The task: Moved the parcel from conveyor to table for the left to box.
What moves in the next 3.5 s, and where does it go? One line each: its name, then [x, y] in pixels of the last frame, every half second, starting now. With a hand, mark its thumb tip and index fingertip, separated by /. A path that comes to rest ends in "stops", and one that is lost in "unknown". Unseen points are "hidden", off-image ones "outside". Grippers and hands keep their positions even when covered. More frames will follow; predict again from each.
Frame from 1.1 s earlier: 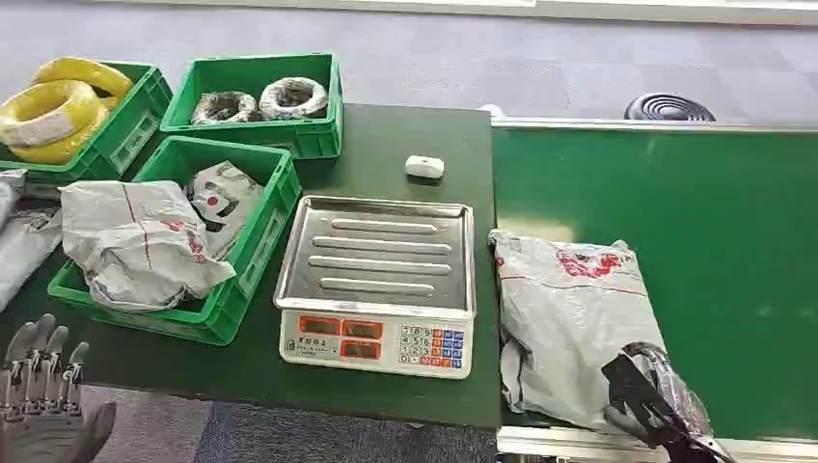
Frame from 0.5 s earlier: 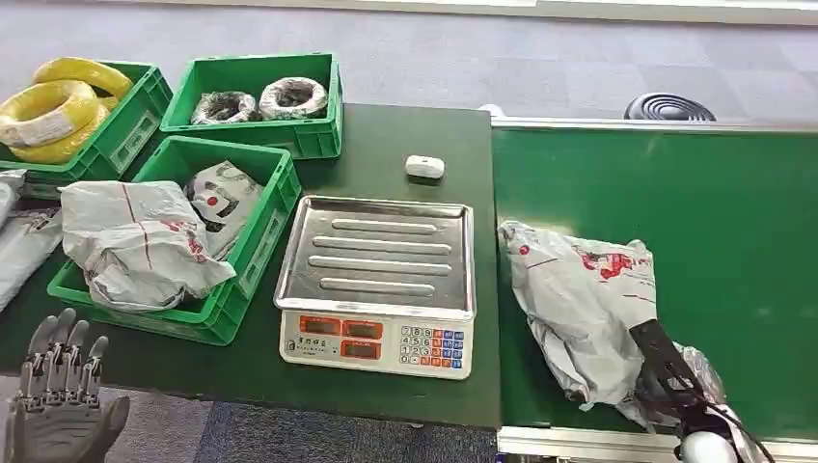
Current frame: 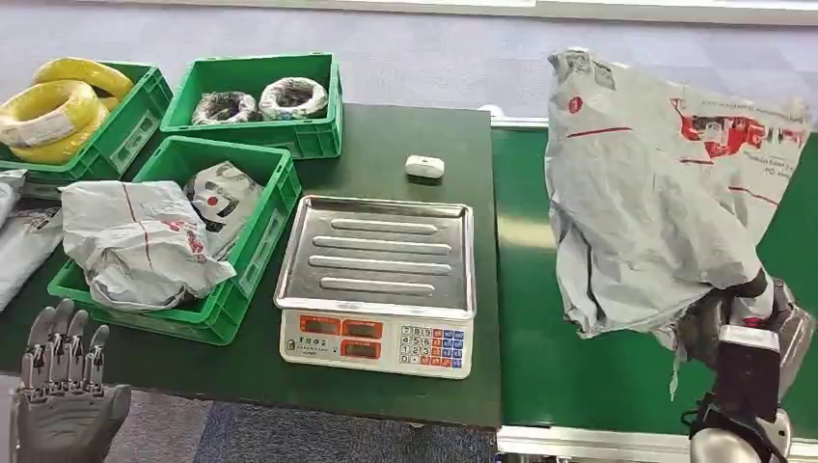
white plastic parcel with red print: [665, 202] [389, 249] [345, 265] [344, 267] [343, 256] [344, 234] [293, 183] [215, 115]
left robot hand: [124, 388]/[104, 327] [137, 358]/[114, 301] [185, 360]/[147, 285] [287, 356]/[254, 256] [357, 321]/[347, 246] [351, 265]/[332, 225] [268, 209]/[242, 170] [189, 162]/[147, 123]
right robot hand: [754, 276]/[718, 299] [473, 240]/[491, 235] [411, 247]/[423, 221] [465, 258]/[511, 198] [577, 277]/[699, 198] [626, 302]/[772, 233] [619, 314]/[742, 250] [608, 316]/[713, 253]

